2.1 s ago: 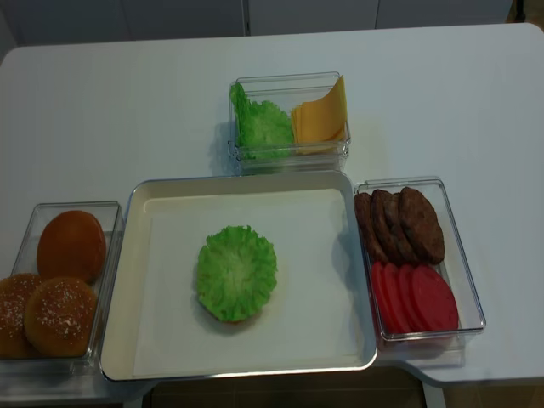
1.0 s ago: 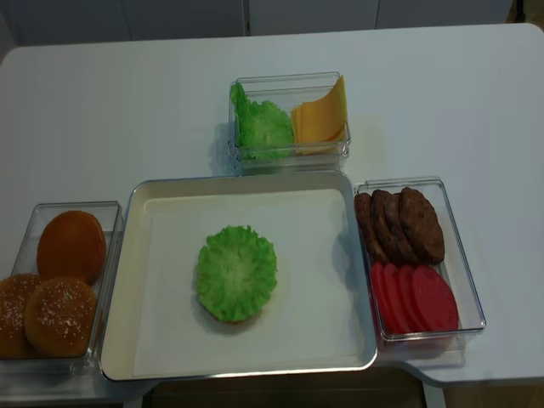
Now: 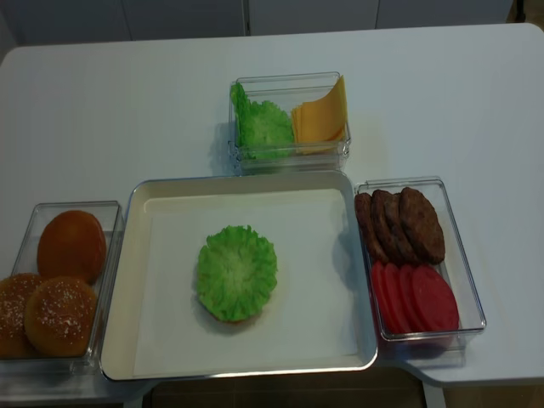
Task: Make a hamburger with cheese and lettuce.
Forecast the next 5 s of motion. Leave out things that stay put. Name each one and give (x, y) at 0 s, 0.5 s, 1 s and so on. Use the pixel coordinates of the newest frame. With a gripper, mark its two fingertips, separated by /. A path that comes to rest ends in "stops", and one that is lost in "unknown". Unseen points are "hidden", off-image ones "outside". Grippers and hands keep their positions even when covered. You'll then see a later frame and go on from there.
red tomato slice: (383, 298) (383, 298) (383, 298) (383, 298) (383, 298) (383, 298) (383, 298) (383, 298) (384, 298) (384, 295) (381, 283)
black robot gripper: outside outside (502, 219)/(527, 212) (434, 239)/(464, 234) (378, 278)/(412, 269) (368, 289)/(399, 280) (367, 290)/(396, 281) (366, 291)/(392, 283) (371, 288)/(387, 283) (373, 280)/(382, 278) (371, 256)/(381, 254)

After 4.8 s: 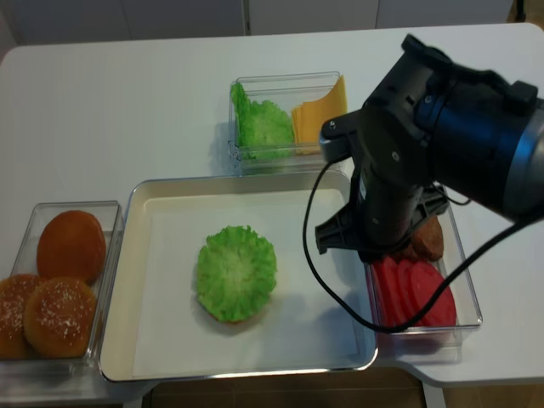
red tomato slice: (382, 289) (380, 274) (372, 243) (329, 231) (285, 238) (258, 244) (251, 244) (252, 244) (254, 247) (252, 250) (244, 263)
black robot gripper: (371, 264)/(380, 262) (373, 245)/(382, 242) (368, 213)/(377, 211) (320, 206)/(329, 203) (270, 221)/(280, 217) (242, 232)/(252, 226) (235, 234)/(244, 228) (235, 234)/(245, 228) (236, 238)/(246, 231) (227, 248)/(249, 233) (212, 262)/(249, 240)

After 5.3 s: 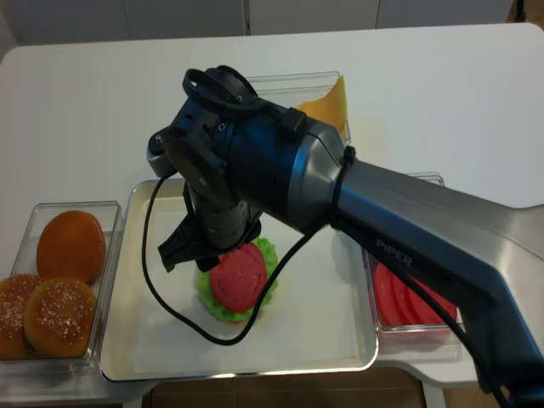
black robot gripper: (205, 270)/(247, 246) (260, 208)/(295, 192) (325, 142)/(356, 134) (413, 123)/(442, 119) (498, 143)/(515, 140) outside outside outside outside outside outside

